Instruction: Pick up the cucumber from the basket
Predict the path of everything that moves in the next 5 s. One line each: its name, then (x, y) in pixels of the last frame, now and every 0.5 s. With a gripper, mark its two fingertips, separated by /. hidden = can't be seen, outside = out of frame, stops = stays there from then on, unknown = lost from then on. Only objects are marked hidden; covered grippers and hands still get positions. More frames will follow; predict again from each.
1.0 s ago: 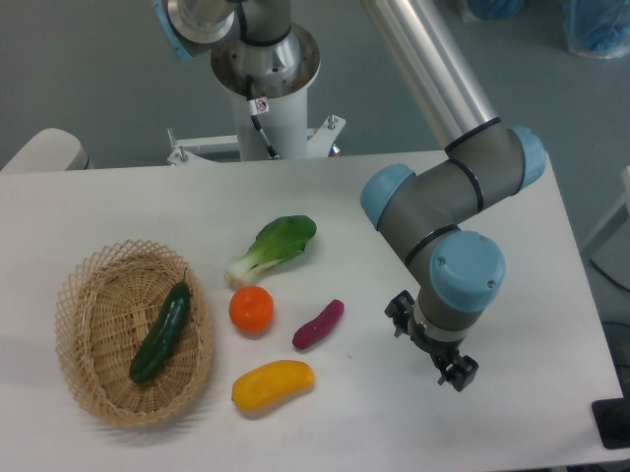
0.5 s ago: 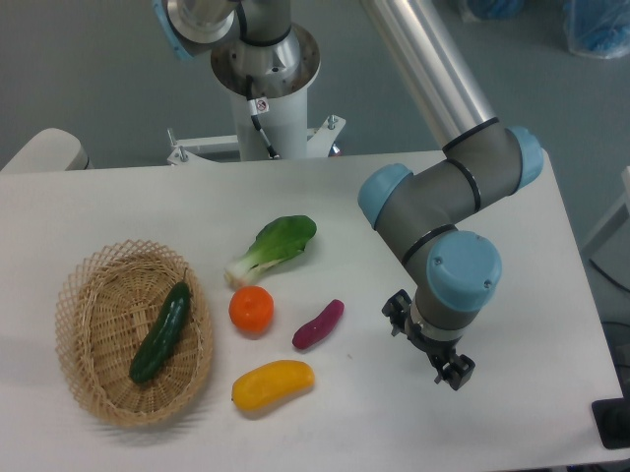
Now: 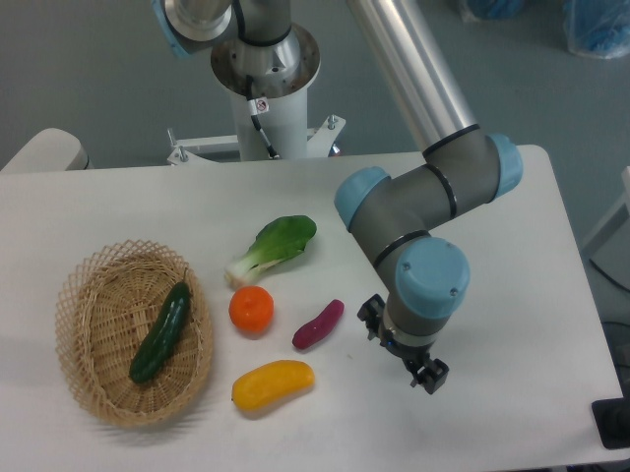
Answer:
dark green cucumber: (160, 332) (160, 332) (160, 332) (160, 332) (160, 332) (160, 332) (160, 332) (157, 335) (173, 344) (215, 358) (258, 373)
gripper: (413, 379)/(374, 337) (381, 379)/(339, 339) (308, 369)/(265, 332) (230, 346)/(187, 312) (198, 337)/(158, 304) (193, 329)/(152, 299) (191, 330)/(150, 301) (173, 318)/(170, 316) (166, 320)/(164, 319) (190, 334)/(188, 332) (267, 354)/(264, 352)

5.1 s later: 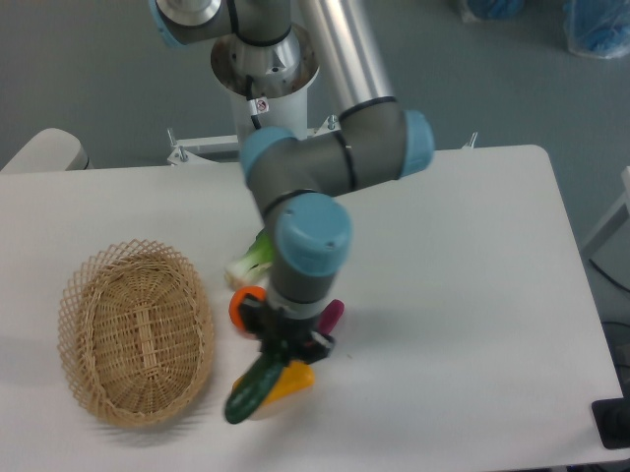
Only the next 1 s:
dark green cucumber: (263, 375) (327, 369) (391, 364)
gripper: (279, 355)/(276, 353) (367, 365)/(364, 363) (417, 353)/(414, 351)

